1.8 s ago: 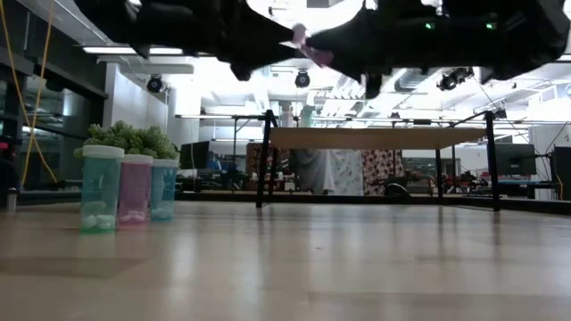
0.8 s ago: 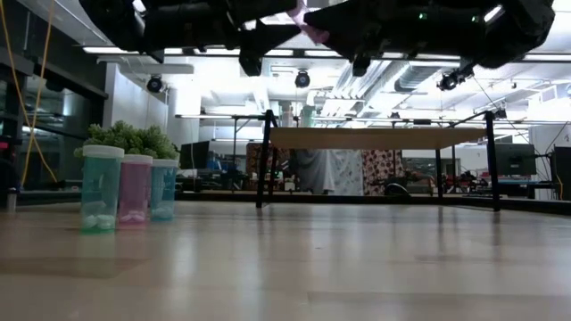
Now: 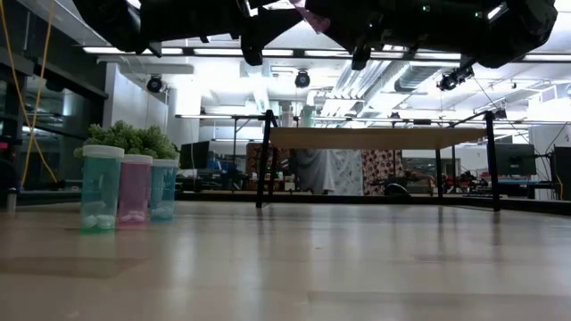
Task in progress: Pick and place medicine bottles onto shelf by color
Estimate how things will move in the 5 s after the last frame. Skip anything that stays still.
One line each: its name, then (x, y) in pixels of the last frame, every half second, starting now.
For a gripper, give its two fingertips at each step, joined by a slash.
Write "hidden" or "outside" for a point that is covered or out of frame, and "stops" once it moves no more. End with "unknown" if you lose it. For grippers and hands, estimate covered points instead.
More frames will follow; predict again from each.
pink medicine bottle: (310, 12) (309, 12) (308, 16) (304, 39) (305, 79) (307, 105) (307, 112) stops
robot's left gripper: (306, 14)/outside (306, 13)/outside (306, 10)/outside (304, 29)/(305, 20) (302, 75)/(308, 70) (305, 98)/(312, 96) (302, 97)/(308, 95) (304, 106)/(310, 105) (303, 104)/(311, 104) (300, 97)/(315, 96) (299, 70)/(314, 66)
robot's right gripper: (306, 6)/(305, 15) (306, 5)/(305, 15) (306, 6)/(305, 17) (307, 51)/(312, 63) (337, 77)/(346, 84) stops

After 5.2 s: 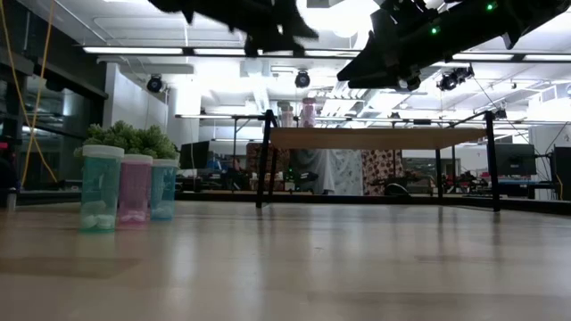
blue medicine bottle: (163, 190) (163, 190) (163, 190) (163, 190) (163, 190) (164, 191) (163, 191) (164, 190) (175, 182) (218, 150) (262, 117)
robot's left gripper: (299, 45)/(313, 37) (253, 29)/(257, 10) (185, 120)/(180, 107) (197, 136)/(179, 133) (197, 152)/(181, 143) (196, 170)/(181, 168) (190, 172)/(175, 170) (187, 172)/(175, 172) (189, 169)/(181, 168) (241, 68)/(239, 67) (282, 58)/(284, 57)

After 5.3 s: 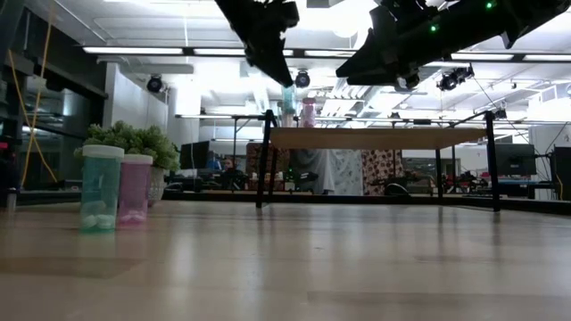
blue medicine bottle: (288, 97) (285, 110) (286, 113) stops
robot's left gripper: (284, 83)/(286, 82) (281, 95)/(283, 94) (282, 101)/(285, 100) (279, 103)/(283, 103) (275, 96)/(280, 96) (249, 77)/(253, 69) (180, 146)/(164, 139) (180, 139)/(165, 134) (171, 151)/(155, 144) (169, 151)/(151, 146) (164, 154)/(138, 150)

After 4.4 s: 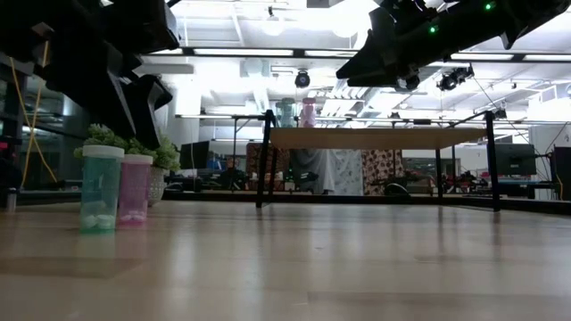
pink medicine bottle: (134, 189) (134, 189) (134, 189) (134, 189) (134, 189) (133, 188) (159, 145) (237, 78) (319, 43) (340, 90) (331, 107)
robot's left gripper: (169, 152)/(151, 146) (164, 154)/(138, 151) (170, 150)/(143, 147) (171, 161)/(143, 161) (173, 173)/(144, 174) (172, 181)/(151, 183) (177, 161)/(163, 161) (267, 23)/(264, 23) (320, 34)/(322, 34) (333, 87)/(338, 87) (319, 100)/(324, 101)
robot's right gripper: (337, 75)/(347, 83) (337, 76)/(347, 83) (337, 76)/(347, 83) (337, 76)/(347, 84) (337, 76)/(347, 84) (338, 78)/(347, 85) (338, 78)/(347, 85) (359, 50)/(367, 58) (363, 46)/(370, 55) stops

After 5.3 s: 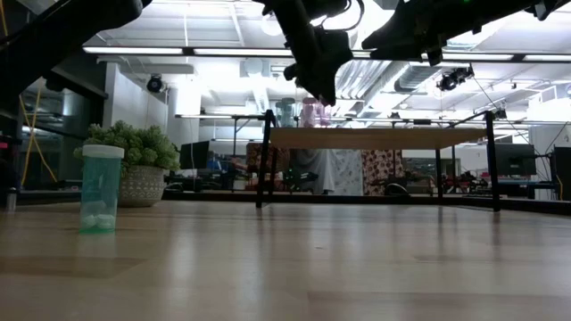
robot's left gripper: (320, 100)/(325, 101) (323, 105)/(329, 104) (325, 110)/(331, 110) (326, 102)/(337, 101) (316, 53)/(327, 47) outside outside (192, 7)/outside (117, 98)/(84, 72) (99, 199)/(66, 194) (126, 202)/(105, 200)
robot's right gripper: (362, 45)/(370, 55) (362, 45)/(370, 56) (362, 46)/(370, 56) (362, 46)/(370, 56) (362, 46)/(370, 56) (362, 44)/(369, 55) (362, 51)/(369, 62) (342, 45)/(348, 57) (334, 50)/(340, 61) stops

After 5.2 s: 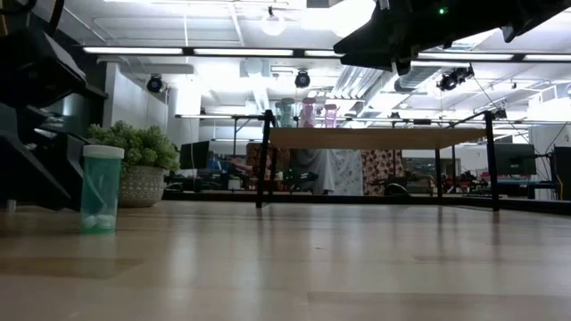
green medicine bottle: (101, 189) (101, 190) (126, 172) (150, 154) (219, 113) (298, 65) (297, 57) (297, 56) (294, 58) (294, 55) (294, 53)
robot's left gripper: (126, 213)/(104, 212) (153, 198)/(135, 197) (152, 196)/(140, 196) (155, 191)/(146, 191) (260, 117)/(258, 114) (315, 65)/(317, 62) (306, 57)/(309, 54) (307, 59)/(310, 55) (303, 65)/(306, 61) (302, 55)/(304, 50) (300, 58)/(302, 54)
robot's right gripper: (334, 49)/(340, 60) (334, 49)/(340, 60) (334, 49)/(340, 60) (334, 49)/(340, 60) (333, 42)/(336, 56) (327, 55)/(327, 69) (314, 77)/(313, 89) (275, 75)/(278, 87) (273, 64)/(275, 77) stops

